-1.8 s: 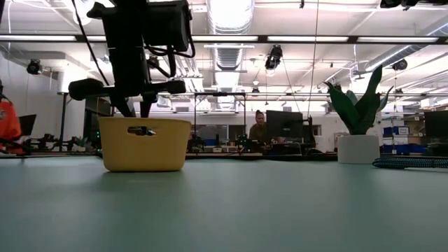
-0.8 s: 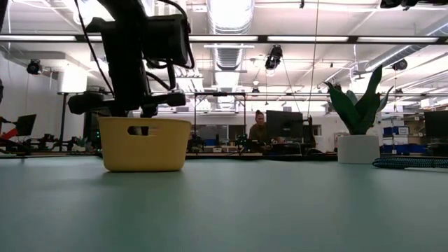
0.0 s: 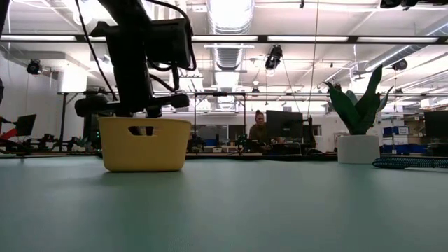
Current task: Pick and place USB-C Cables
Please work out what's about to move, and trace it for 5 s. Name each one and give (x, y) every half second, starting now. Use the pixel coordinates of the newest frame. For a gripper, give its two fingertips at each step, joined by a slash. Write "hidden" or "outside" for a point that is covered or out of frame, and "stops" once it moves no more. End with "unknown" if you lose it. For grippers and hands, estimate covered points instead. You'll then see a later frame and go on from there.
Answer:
robot's left gripper: (144, 140)/(145, 140) (146, 140)/(148, 140) (147, 145)/(148, 145) (147, 145)/(148, 145) (146, 145)/(149, 144) (144, 141)/(153, 140) (157, 91)/(164, 89) (187, 22)/(189, 21) outside outside outside
robot's right gripper: (337, 2)/(337, 2) (337, 2)/(337, 2) (337, 2)/(337, 2) (337, 2)/(337, 2) (337, 2)/(337, 2) (337, 2)/(337, 2) outside (329, 27)/(329, 27) (318, 81)/(318, 81) (359, 114)/(359, 114) (382, 137)/(382, 137)

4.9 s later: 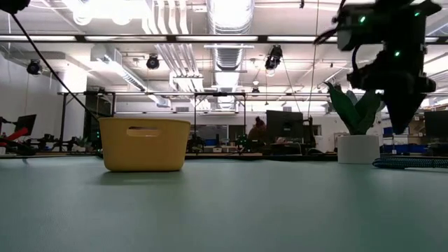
blue braided USB-C cable: (416, 163) (416, 163) (416, 163) (416, 163) (412, 159) (406, 153) (400, 147) (332, 127) (268, 94) (223, 95) (184, 64)
robot's left gripper: outside outside outside outside outside outside outside outside outside outside (138, 1)/(139, 1)
robot's right gripper: (380, 133)/(380, 133) (390, 146)/(390, 146) (392, 151)/(395, 149) (387, 161)/(390, 158) (392, 171)/(393, 167) (390, 166)/(390, 166) (364, 147)/(365, 147) (301, 119)/(302, 119) (246, 84)/(246, 86) (207, 83)/(208, 85) (176, 63)/(177, 65)

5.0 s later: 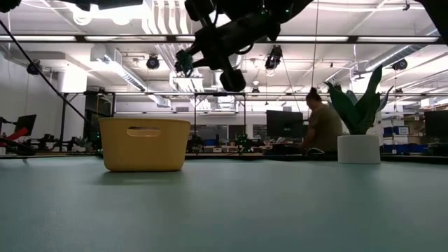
blue braided USB-C cable: (184, 64) (177, 65) (147, 76) (134, 87) (142, 110) (145, 120) (146, 125) (146, 130) (145, 132) hidden hidden
robot's left gripper: (138, 1)/(139, 1) outside stops
robot's right gripper: (176, 63)/(177, 65) (175, 70)/(176, 72) (149, 77)/(150, 78) (132, 80)/(133, 82) (143, 102)/(144, 103) (149, 111)/(151, 112) (151, 113)/(152, 115) (152, 116)/(153, 117) (151, 121)/(152, 122) (151, 132)/(152, 133) (151, 133)/(152, 134)

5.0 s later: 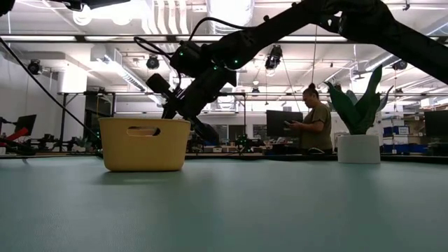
robot's left gripper: outside outside outside outside (131, 2)/(132, 1) (131, 18)/(129, 15) (105, 47)/(100, 44) (97, 54)/(91, 50) (97, 55)/(91, 51) (99, 38)/(93, 32) (99, 39)/(94, 33)
robot's right gripper: (151, 133)/(152, 134) (150, 131)/(154, 135) (147, 128)/(154, 134) (136, 69)/(139, 73) (162, 40)/(164, 44) (252, 36)/(251, 38) (313, 43)/(312, 44) (342, 46)/(341, 46) (352, 40)/(350, 41) (370, 34)/(367, 35) (367, 65)/(364, 66)

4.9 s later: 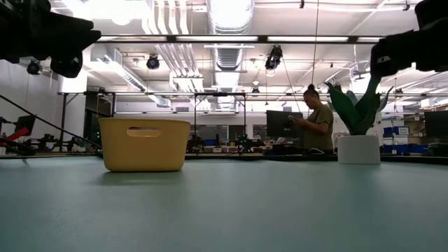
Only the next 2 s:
robot's left gripper: (99, 39)/(94, 33) (99, 40)/(94, 34) (100, 45)/(95, 39) (102, 51)/(96, 46) (102, 57)/(97, 53)

